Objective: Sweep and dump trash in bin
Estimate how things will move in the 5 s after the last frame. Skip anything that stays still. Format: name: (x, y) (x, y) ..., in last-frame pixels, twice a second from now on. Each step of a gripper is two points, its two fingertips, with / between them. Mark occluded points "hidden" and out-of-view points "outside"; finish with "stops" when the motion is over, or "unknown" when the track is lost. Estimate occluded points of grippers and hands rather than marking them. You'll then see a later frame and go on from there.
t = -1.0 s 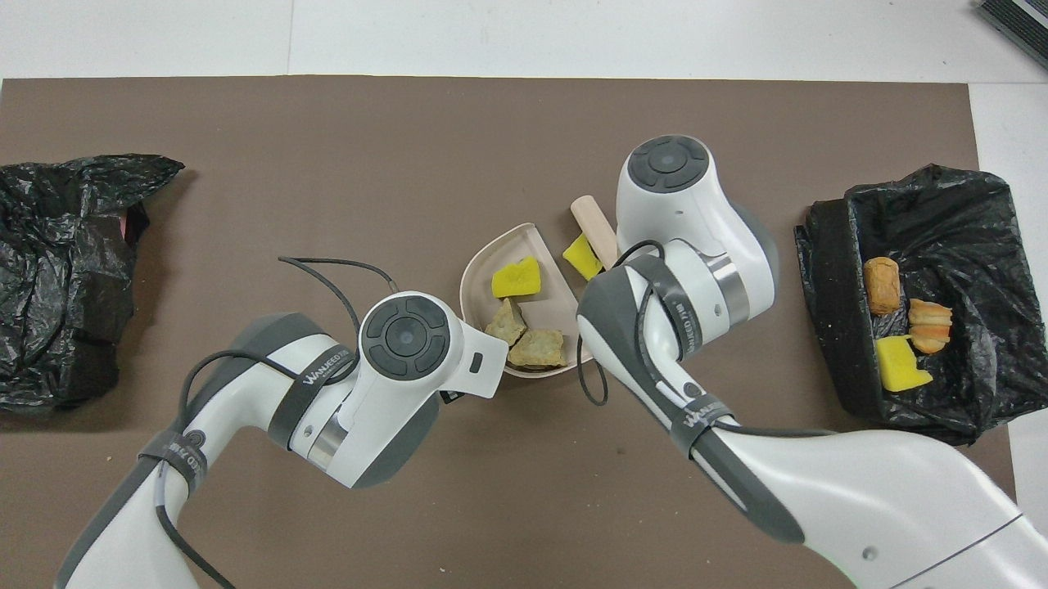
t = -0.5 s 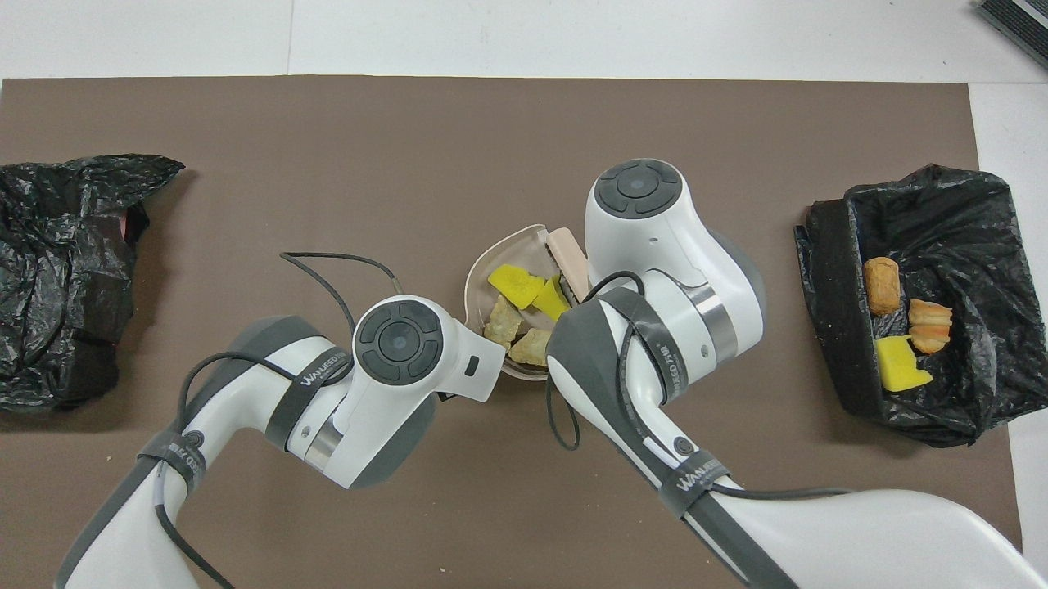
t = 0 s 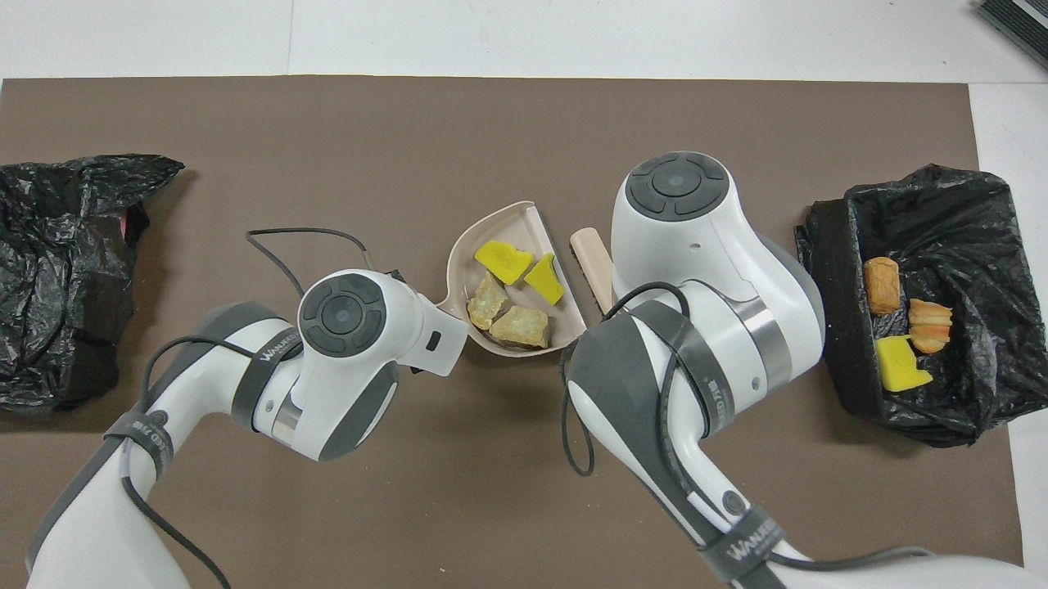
beige dustpan: (504, 286) (458, 262) (321, 232) (184, 203) (54, 242) (7, 262) hidden hidden (7, 255) (32, 245) (124, 228)
beige hand brush: (612, 306) (604, 350) (562, 422) (521, 493) (519, 497) stops
yellow sponge piece: (503, 260) (460, 235) (328, 206) (197, 177) (53, 216) hidden hidden (3, 242) hidden hidden hidden
yellow sponge piece: (544, 280) (499, 255) (366, 235) (233, 215) (87, 258) (2, 280) (11, 298) (15, 294) hidden hidden (16, 294)
tan chunk: (486, 299) (442, 276) (306, 248) (171, 221) (28, 257) hidden hidden hidden hidden hidden hidden
tan chunk: (521, 327) (474, 303) (337, 280) (200, 257) (55, 302) hidden hidden (11, 330) hidden (11, 329) (11, 329)
robot's left gripper: (394, 314)/(387, 296) (317, 278)/(311, 259) (202, 233)/(195, 213) (29, 250)/(25, 228) outside outside outside outside outside outside (90, 295)/(74, 275)
robot's right gripper: (662, 388)/(644, 394) (587, 490)/(568, 492) (528, 543)/(511, 544) (528, 555)/(511, 554) (529, 563)/(512, 564) (541, 563)/(506, 565) (569, 475)/(516, 467) (690, 395)/(620, 376) (848, 333)/(764, 318) (951, 298)/(852, 281) (971, 297)/(873, 276)

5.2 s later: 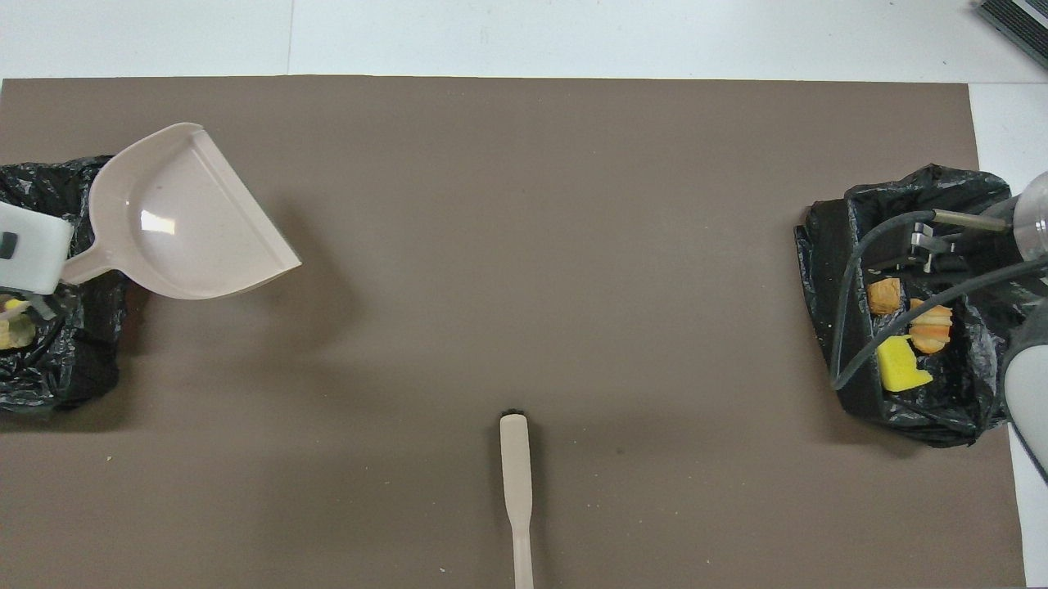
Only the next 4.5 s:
beige dustpan: (172, 221) (308, 227) (482, 257) (503, 274) stops
robot's left gripper: (169, 308)/(149, 291) (346, 336)/(323, 327) (485, 347)/(464, 345) (515, 356)/(495, 356) (522, 346)/(477, 346) (448, 297)/(381, 301) (314, 252)/(242, 251) (181, 253)/(103, 245) (122, 249)/(40, 245) (120, 262)/(34, 256)
robot's right gripper: (973, 303)/(876, 282) (963, 295)/(868, 274) (962, 288)/(866, 277) (948, 287)/(856, 275) stops

